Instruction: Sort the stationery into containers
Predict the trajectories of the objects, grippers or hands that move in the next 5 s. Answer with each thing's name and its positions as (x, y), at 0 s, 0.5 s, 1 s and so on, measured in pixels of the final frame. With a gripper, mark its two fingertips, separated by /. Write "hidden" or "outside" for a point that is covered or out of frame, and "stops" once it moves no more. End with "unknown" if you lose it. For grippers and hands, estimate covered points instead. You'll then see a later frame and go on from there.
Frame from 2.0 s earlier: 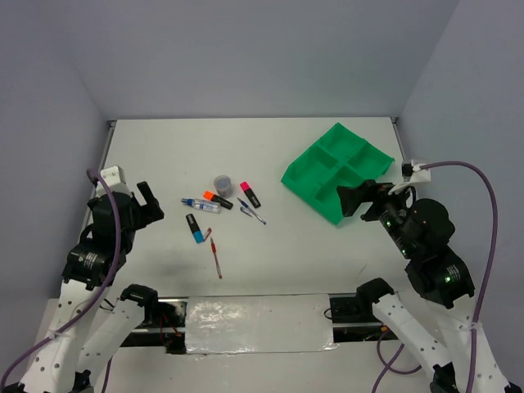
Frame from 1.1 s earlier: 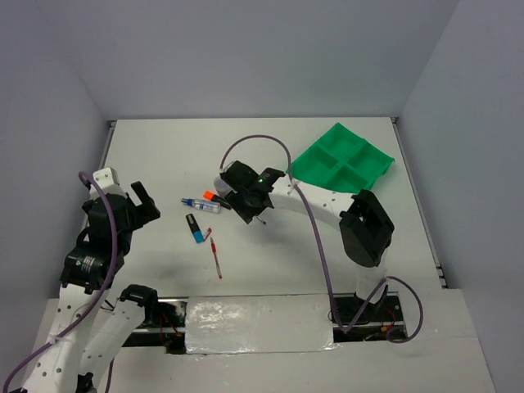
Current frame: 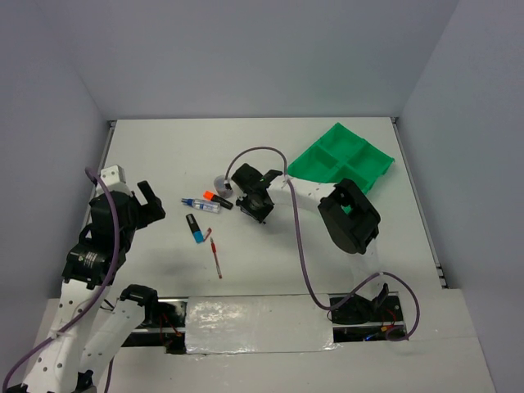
blue pen: (251, 210) (251, 210) (263, 224) (265, 232) (269, 231) (269, 231) (285, 214) (303, 217) (305, 222) (302, 225) (298, 227)
blue pen cap: (246, 211) (229, 227) stops
robot's left gripper: (128, 209)/(158, 199) (129, 209)/(159, 199) (128, 209)/(158, 199) (128, 209)/(158, 199) (128, 209)/(158, 199) (128, 209)/(158, 199) (183, 209)/(210, 199) (213, 217)/(236, 204) (220, 226)/(238, 215) (220, 228)/(235, 218) (224, 229)/(231, 224)
robot's right gripper: (259, 221)/(262, 218) (261, 220)/(261, 220) (275, 239)/(276, 238) (265, 241)/(273, 234) (266, 232)/(270, 228) (268, 230)/(268, 230) (283, 207)/(283, 207) (305, 214)/(305, 214) (305, 221)/(305, 221) (302, 223)/(302, 223) (301, 224)/(301, 224)

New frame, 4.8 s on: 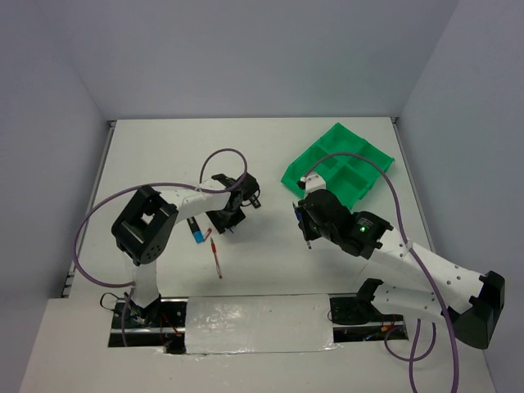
blue pen: (301, 225) (292, 230) (269, 249) (249, 248) (244, 242) (243, 240) (244, 238) (244, 237) (244, 235) (245, 230) (244, 222)
blue pen cap: (229, 227) (227, 229) (228, 214) (235, 207) (237, 206) (237, 206) (238, 207) (238, 208) (239, 208) (240, 206) (240, 200)
robot's left gripper: (221, 231)/(232, 224) (226, 228)/(228, 226) (226, 215)/(228, 213) (235, 203)/(237, 203) (236, 207)/(238, 207) (237, 206)/(239, 206) (237, 206)/(239, 206) (237, 207)/(239, 207) (238, 208)/(240, 208) (242, 206)/(243, 207) (242, 200)/(244, 200)
robot's right gripper: (301, 224)/(301, 224) (296, 227)/(296, 227) (269, 248)/(269, 248) (246, 249)/(246, 249) (243, 240)/(243, 240) (242, 238)/(242, 238) (243, 237)/(243, 237) (244, 236)/(244, 236) (243, 232)/(243, 232) (245, 226)/(245, 226) (248, 217)/(248, 217)

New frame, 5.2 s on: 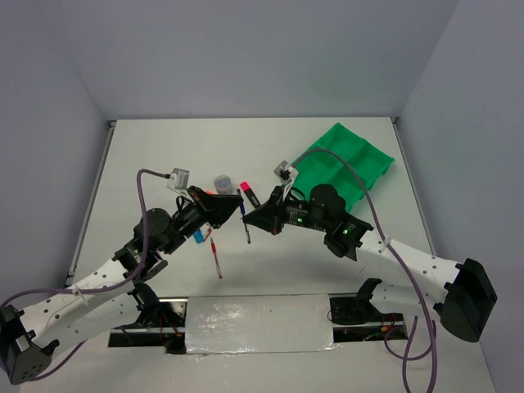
blue pen: (244, 219) (240, 212) (239, 193) (337, 174) (347, 185) (343, 186) (337, 196) stops
blue pen cap: (240, 197) (234, 191) (236, 172) (344, 156) hidden hidden (340, 184) stops
red pen: (216, 257) (216, 257) (216, 257) (216, 257) (216, 257) (216, 257) (216, 257) (216, 257) (216, 257) (217, 257) (231, 251)
robot's left gripper: (241, 199)/(243, 200) (232, 195)/(234, 195) (196, 181)/(218, 185) (167, 218)/(196, 217) (170, 223)/(197, 225) (170, 223)/(198, 224) (166, 229)/(195, 224) (148, 223)/(175, 209) (124, 215)/(154, 203) (129, 214)/(160, 204) (132, 213)/(163, 204)
robot's right gripper: (244, 216)/(244, 216) (237, 212)/(237, 212) (238, 193)/(238, 193) (332, 175)/(332, 175) (349, 187)/(349, 187) (341, 186)/(347, 188) (325, 170)/(347, 179) (227, 232)/(251, 223) (208, 249)/(222, 241) (213, 257)/(219, 254) (225, 258)/(225, 258)

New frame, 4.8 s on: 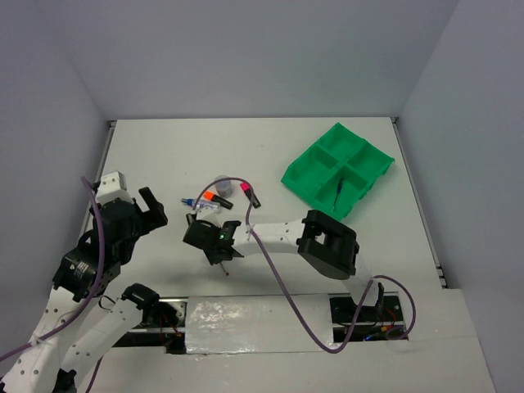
red pen: (218, 257) (259, 239) (280, 240) (284, 244) (284, 245) (283, 245) (283, 246) (282, 246) (262, 251) (241, 249) (239, 245)
red pen cap: hidden (204, 228) (204, 228) (204, 228) (204, 228) (204, 228) (204, 228) (206, 225) (216, 218) (228, 212) (230, 211)
robot's left gripper: (130, 214)/(161, 204) (158, 216)/(187, 208) (185, 229)/(206, 215) (197, 225)/(213, 214) (199, 226)/(214, 216) (200, 229)/(213, 220) (201, 231)/(209, 225) (205, 226)/(207, 225) (215, 220)/(217, 219) (228, 211)/(229, 210) (228, 211)/(230, 210)
robot's right gripper: (218, 257)/(218, 257) (262, 237)/(262, 237) (284, 239)/(284, 239) (287, 241)/(287, 241) (286, 241)/(286, 241) (285, 241)/(285, 241) (284, 243)/(284, 243) (283, 243)/(283, 243) (262, 250)/(262, 250) (238, 247)/(238, 247) (238, 242)/(238, 242)

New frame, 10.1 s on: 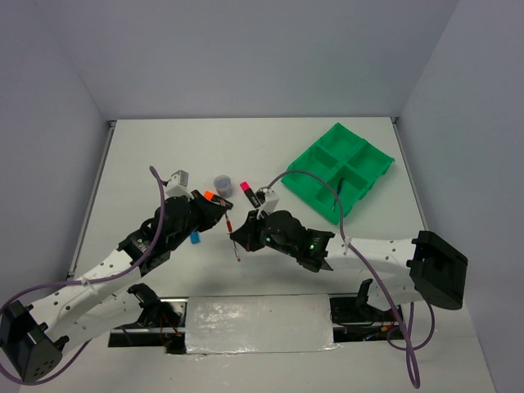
red pen: (232, 237) (232, 231) (231, 222) (227, 214) (222, 215) (219, 214) (217, 219) (262, 199) (326, 178) (337, 184) (338, 183)
red pen cap: (225, 209) (226, 209) (224, 202) (218, 194) (214, 196) (210, 196) (208, 199) (260, 180) (328, 159) hidden hidden
robot's left gripper: (222, 208)/(224, 207) (224, 209)/(226, 208) (224, 202)/(226, 202) (220, 195)/(222, 195) (214, 197)/(216, 197) (200, 198)/(222, 199) (194, 192)/(214, 194) (181, 191)/(207, 190) (147, 211)/(176, 209) (151, 217)/(179, 220) (148, 218)/(176, 222)
robot's right gripper: (232, 235)/(232, 235) (232, 227)/(232, 227) (232, 217)/(232, 217) (226, 208)/(226, 208) (220, 213)/(220, 213) (217, 212)/(217, 212) (215, 216)/(215, 216) (238, 203)/(238, 203) (333, 176)/(333, 176) (342, 181)/(342, 181) (340, 185)/(340, 185)

